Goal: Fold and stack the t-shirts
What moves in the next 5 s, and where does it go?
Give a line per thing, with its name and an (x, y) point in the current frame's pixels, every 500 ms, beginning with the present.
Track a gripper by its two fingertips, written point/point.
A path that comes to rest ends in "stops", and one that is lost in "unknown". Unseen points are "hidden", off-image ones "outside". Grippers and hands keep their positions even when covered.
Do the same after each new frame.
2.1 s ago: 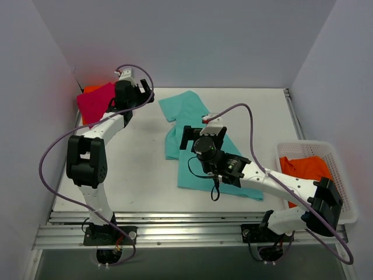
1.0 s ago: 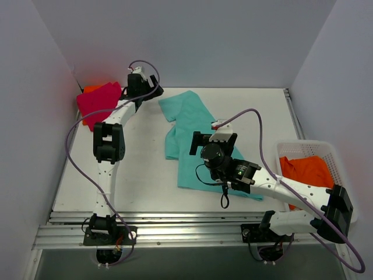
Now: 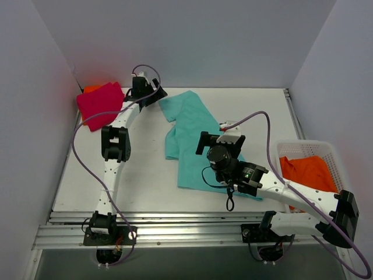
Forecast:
teal t-shirt: (202, 149) (202, 149) (202, 149) (201, 150) (197, 150) (193, 149) (181, 143) (172, 131) (176, 142) (189, 148) (190, 148)
robot's left gripper: (155, 101)/(166, 94) (166, 102)/(168, 101) (165, 104)/(165, 104) (163, 108)/(163, 108) (161, 110)/(161, 110) (158, 112)/(158, 112) (144, 79)/(144, 79) (98, 72)/(98, 72) (115, 55)/(115, 55) (147, 84)/(147, 84) (136, 101)/(151, 96)
robot's right gripper: (202, 138)/(226, 140) (204, 137)/(228, 140) (187, 153)/(210, 153) (174, 178)/(196, 177) (176, 183)/(188, 182) (186, 179)/(187, 179) (197, 141)/(199, 141) (249, 118)/(251, 118) (259, 106)/(261, 107) (233, 116)/(242, 120) (229, 84)/(247, 93)

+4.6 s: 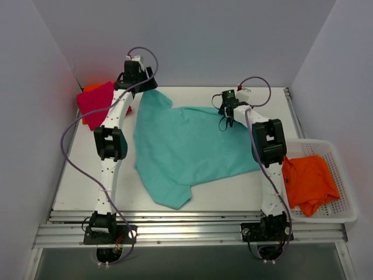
teal t-shirt: (190, 148) (190, 148) (190, 148) (190, 148) (191, 147) (199, 137) (200, 136) (197, 139) (191, 143) (188, 145) (188, 146)
robot's left gripper: (145, 89)/(156, 86) (134, 87)/(150, 82) (160, 120)/(162, 120) (171, 130)/(172, 130) (172, 129)/(173, 129) (174, 131)/(174, 131) (179, 134)/(179, 134) (184, 144)/(184, 144) (168, 153)/(168, 153) stops
robot's right gripper: (226, 114)/(242, 121) (229, 82)/(247, 92) (224, 113)/(225, 113) (222, 111)/(223, 111) (223, 109)/(224, 109) (227, 98)/(230, 100) (230, 78)/(244, 86) (229, 96)/(243, 104) (227, 99)/(241, 108) (216, 109)/(227, 115) (221, 104)/(232, 111)

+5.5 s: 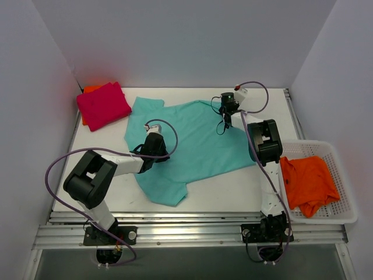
teal t-shirt: (188, 145) (189, 144) (188, 143) (186, 145) (186, 145) (186, 147) (184, 150) stops
robot's left gripper: (167, 155)/(167, 155) (168, 153)/(168, 153) (169, 153)/(169, 153) (158, 152)/(173, 150) (144, 141)/(162, 136) (147, 128)/(147, 128) (152, 121)/(152, 121) (136, 117)/(152, 111) (145, 179)/(162, 173) (144, 217)/(165, 216) (127, 211)/(149, 209)
robot's right gripper: (225, 109)/(226, 109) (225, 103)/(226, 104) (228, 95)/(241, 104) (227, 92)/(242, 103) (222, 117)/(223, 118) (234, 129)/(235, 130) (239, 141)/(240, 142) (223, 126)/(238, 137) (210, 152)/(227, 159) (206, 162)/(225, 169) (208, 161)/(227, 168)

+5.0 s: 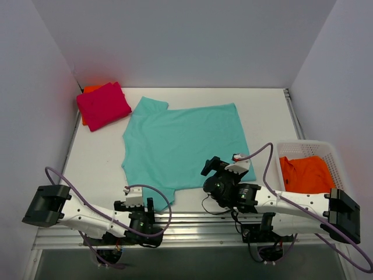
teal t-shirt: (182, 151) (182, 151) (183, 151) (184, 151) (184, 148) (183, 143) stops
robot's left gripper: (126, 211)/(147, 209) (138, 202)/(153, 192) (146, 200)/(160, 191) (155, 199)/(156, 198) (146, 187)/(146, 187) (150, 177)/(150, 177) (143, 173)/(143, 173) (142, 172)/(142, 172) (141, 171)/(141, 171) stops
robot's right gripper: (208, 161)/(226, 168) (206, 162)/(225, 168) (206, 161)/(225, 167) (207, 160)/(226, 167) (207, 161)/(225, 167) (210, 166)/(228, 173) (221, 171)/(239, 180) (229, 171)/(244, 183) (231, 168)/(243, 179) (231, 177)/(232, 177) (232, 174)/(233, 175)

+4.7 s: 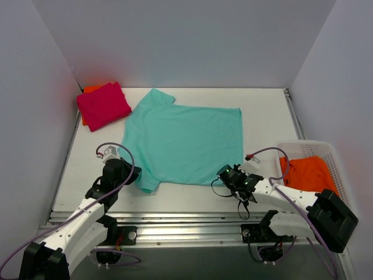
teal t-shirt: (180, 142) (184, 143) (187, 140) (186, 135) stops
robot's left gripper: (140, 168)/(140, 168) (138, 168)/(138, 168) (137, 160)/(137, 160) (140, 141)/(140, 141) (140, 130)/(150, 120) (124, 122)/(135, 112) (138, 143)/(138, 143) (139, 144)/(139, 144) (138, 144)/(138, 144) stops
robot's right gripper: (229, 179)/(230, 179) (236, 172)/(237, 172) (243, 170)/(244, 171) (239, 156)/(241, 157) (235, 132)/(249, 146) (221, 116)/(237, 129) (160, 132)/(179, 135) (151, 141)/(170, 144) (147, 148)/(164, 150) (150, 147)/(163, 148) (159, 147)/(161, 147)

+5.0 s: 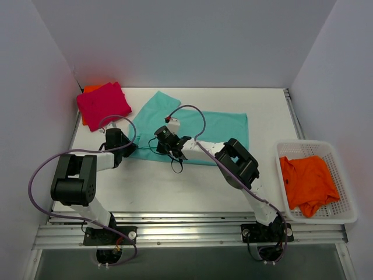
robot's left gripper: (137, 146)/(137, 146) (136, 146)/(136, 146) (137, 146)/(137, 146) (137, 146)/(137, 146) (138, 144)/(138, 144) (139, 145)/(139, 145) (140, 146)/(140, 146) (140, 146)/(140, 146) (140, 146)/(140, 146) (140, 146)/(140, 146) (123, 139)/(135, 129)
robot's right gripper: (159, 147)/(161, 147) (159, 143)/(160, 143) (152, 112)/(168, 117) (172, 126)/(189, 132) (218, 122)/(235, 133) (228, 128)/(243, 139) (232, 133)/(235, 135) (236, 134)/(237, 134) (245, 134)/(246, 135) (242, 131)/(257, 143) (239, 123)/(255, 138)

